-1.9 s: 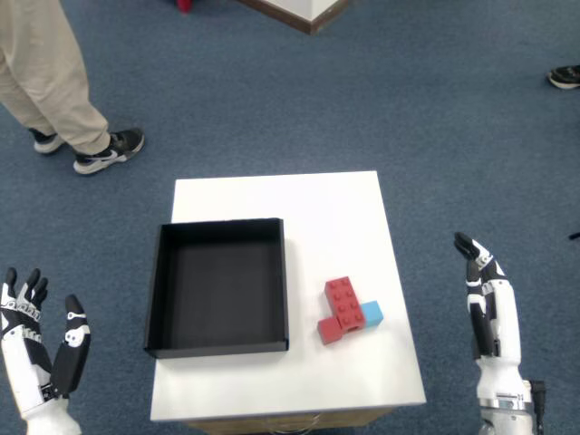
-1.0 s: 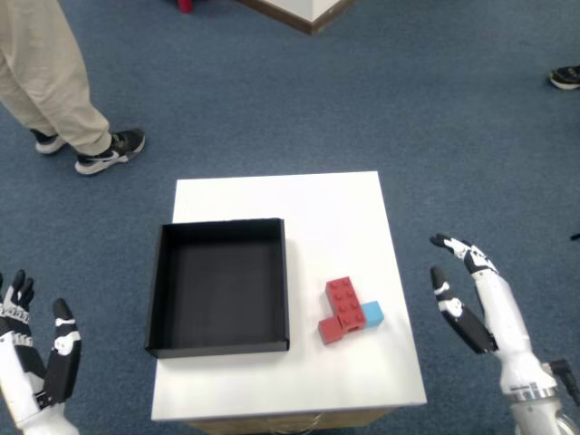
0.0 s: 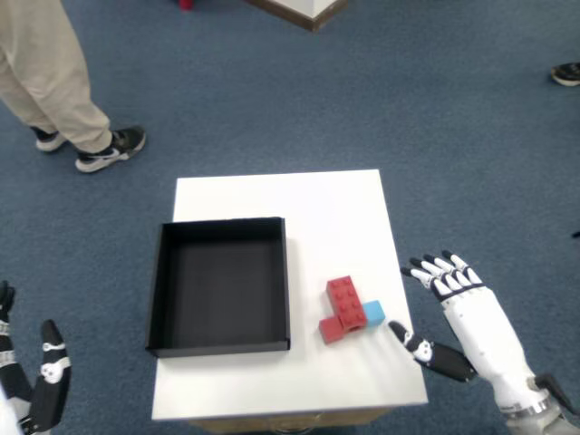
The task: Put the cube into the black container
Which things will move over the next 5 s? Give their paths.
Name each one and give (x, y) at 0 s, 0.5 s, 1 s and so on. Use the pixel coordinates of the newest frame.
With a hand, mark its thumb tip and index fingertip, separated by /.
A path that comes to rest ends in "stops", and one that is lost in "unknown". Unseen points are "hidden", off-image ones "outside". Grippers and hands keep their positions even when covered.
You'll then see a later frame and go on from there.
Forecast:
left robot hand: (48, 323)/(4, 283) (43, 323)/(2, 280) (37, 320)/(2, 279) (29, 316)/(2, 279) (22, 322)/(0, 282) (14, 332)/(0, 289) (20, 333)/(0, 286) (25, 331)/(0, 284) (25, 328)/(0, 283) (21, 322)/(0, 280) (15, 321)/(0, 279)
right robot hand: (391, 324)/(402, 270) (380, 343)/(390, 282) (371, 351)/(381, 285) (364, 340)/(375, 276) (365, 337)/(378, 276) (384, 343)/(401, 291) (388, 348)/(406, 301) (373, 338)/(390, 289) (364, 328)/(381, 278) (363, 324)/(379, 271) (374, 342)/(387, 290)

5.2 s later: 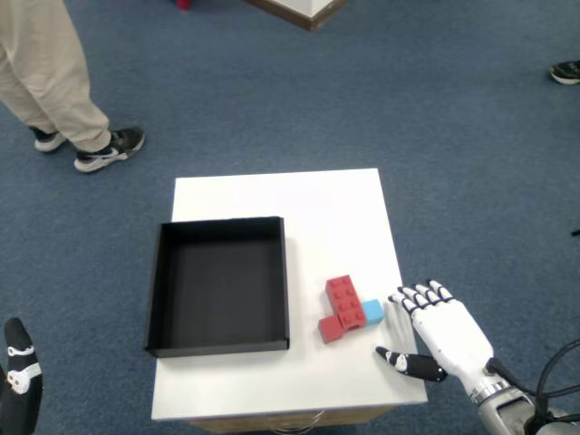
left robot hand: (13, 320)/(0, 279) (5, 323)/(0, 283) (4, 324)/(0, 285) (7, 323)/(0, 283) (7, 325)/(0, 285) (2, 329)/(0, 289) (0, 333)/(0, 294) (0, 335)/(0, 295) (0, 332)/(0, 292) stops
right robot hand: (378, 349)/(391, 298) (379, 346)/(394, 299) (375, 338)/(391, 291) (367, 333)/(381, 287) (362, 334)/(375, 287) (358, 335)/(370, 289) (361, 335)/(371, 297) (368, 333)/(377, 306) stops

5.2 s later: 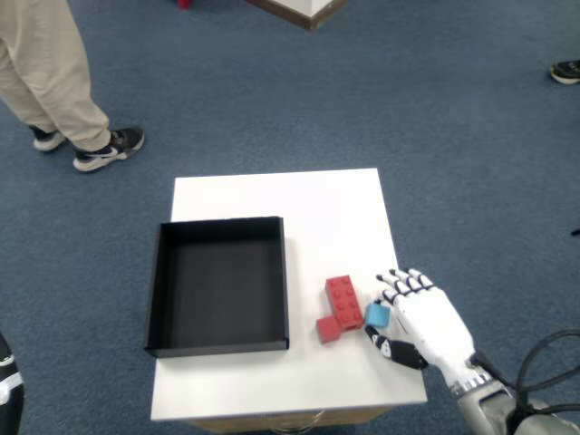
blue cube: (377, 315) (366, 295) (355, 275) (313, 251) (269, 257) (244, 275) (221, 281) (202, 285) (205, 280) hidden (266, 241)
left robot hand: (0, 329)/(0, 289) outside outside outside (5, 314)/(0, 263) (58, 314)/(16, 247) (65, 323)/(21, 256) (64, 334)/(21, 265) (39, 349)/(3, 276) (35, 345)/(1, 277) (14, 344)/(1, 284)
right robot hand: (367, 328)/(377, 302) (353, 308)/(364, 279) (340, 289)/(351, 256) (295, 265)/(306, 231) (257, 273)/(261, 238) (234, 291)/(236, 259) (212, 298)/(214, 263) (194, 302)/(197, 266) (195, 295)/(197, 260) (206, 289)/(204, 249) (213, 268)/(215, 226)

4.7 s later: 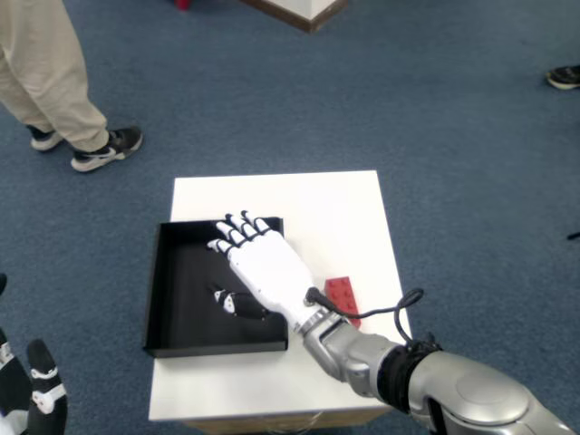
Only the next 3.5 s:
left robot hand: (35, 342)/(2, 275) (0, 346)/(0, 290) outside outside (0, 334)/(0, 290) (0, 326)/(0, 284) (2, 318)/(0, 276) (0, 320)/(0, 278)
right robot hand: (210, 286)/(208, 247) (215, 256)/(219, 212) (382, 242)/(369, 178) (411, 268)/(397, 209) (440, 293)/(425, 240) (456, 308)/(441, 257) (452, 312)/(436, 260) (447, 320)/(430, 269)

